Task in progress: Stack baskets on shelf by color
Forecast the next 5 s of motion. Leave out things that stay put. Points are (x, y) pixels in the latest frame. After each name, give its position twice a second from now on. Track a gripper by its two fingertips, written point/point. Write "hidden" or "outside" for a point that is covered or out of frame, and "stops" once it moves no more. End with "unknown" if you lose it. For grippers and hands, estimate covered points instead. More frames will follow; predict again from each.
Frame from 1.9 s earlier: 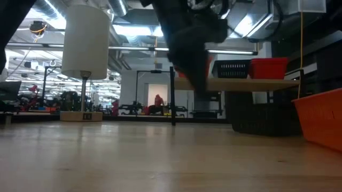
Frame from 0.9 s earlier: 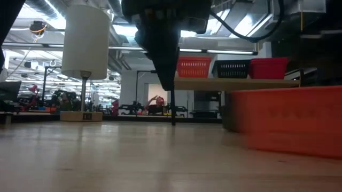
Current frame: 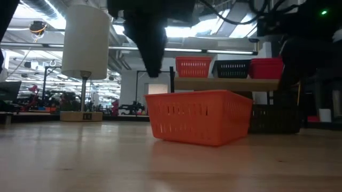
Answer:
black plastic basket: (261, 119) (261, 119) (274, 120) (288, 121) (294, 121) (294, 121) (293, 114) (283, 49) (265, 43) (247, 38) (228, 32)
robot's left gripper: (156, 77)/(154, 77) (146, 47)/(145, 47) (146, 54)/(146, 54) (152, 53)/(152, 53) (151, 51)/(152, 50) (151, 49)/(152, 49) (151, 49)/(152, 49) (152, 50)/(152, 49) (153, 50)/(153, 50) (156, 49)/(156, 49) (156, 49)/(156, 49)
robot's right gripper: (282, 90)/(283, 87) (270, 95)/(270, 91) (290, 127)/(289, 123) (316, 116)/(313, 116) (327, 77)/(314, 78) outside/(326, 102) (334, 115)/(332, 114) (326, 44)/(326, 44) outside (248, 7)/(248, 7) (232, 27)/(232, 27)

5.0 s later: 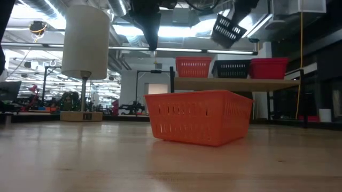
orange plastic basket: (199, 117) (199, 117) (199, 117) (199, 117) (199, 117) (199, 117) (199, 117) (199, 117) (199, 117) (201, 90) (201, 47)
black plastic basket: (228, 32) (232, 52) (233, 59) (232, 62) (231, 65) (231, 67) stops
robot's left gripper: (156, 49)/(156, 49) (156, 49)/(156, 49) (156, 49)/(157, 49) (156, 49)/(157, 49) (156, 49)/(157, 49) (158, 48)/(159, 48) (175, 37)/(174, 35) (196, 26)/(192, 19) (190, 102)/(180, 100) (184, 107)/(184, 107) (204, 19)/(204, 19)
robot's right gripper: (232, 27)/(232, 27) (237, 49)/(237, 49) (239, 54)/(238, 54) (235, 44)/(234, 44) (240, 51)/(240, 50) (248, 43)/(248, 43) (299, 16)/(296, 23) outside/(337, 61) outside outside outside

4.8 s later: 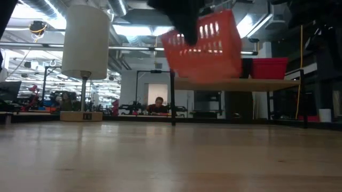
orange plastic basket: (203, 49) (198, 45) (192, 41) (190, 48) (192, 58) (192, 63) stops
robot's left gripper: (196, 49)/(196, 49) (202, 11)/(202, 11) (194, 37)/(194, 37) (193, 47)/(193, 47) (193, 49)/(193, 49) (196, 43)/(197, 43) (201, 15)/(201, 12) (163, 8)/(160, 3) (129, 12)/(125, 6) (113, 12)/(110, 7) (108, 34)/(105, 29)
robot's right gripper: outside outside outside outside outside outside outside outside (335, 18)/(324, 27) outside outside

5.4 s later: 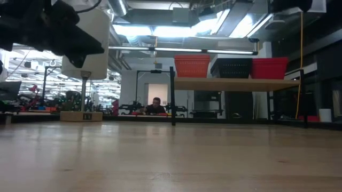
robot's left gripper: (104, 48)/(101, 43) (96, 52)/(92, 47) (96, 52)/(91, 48) (95, 54)/(91, 50) stops
robot's right gripper: (275, 3)/(275, 9) (253, 28)/(256, 31) (260, 55)/(263, 56) (275, 60)/(277, 61) (263, 43)/(266, 46) outside/(262, 8) (264, 35)/(258, 41) (274, 43)/(267, 46) (278, 32)/(270, 37) stops

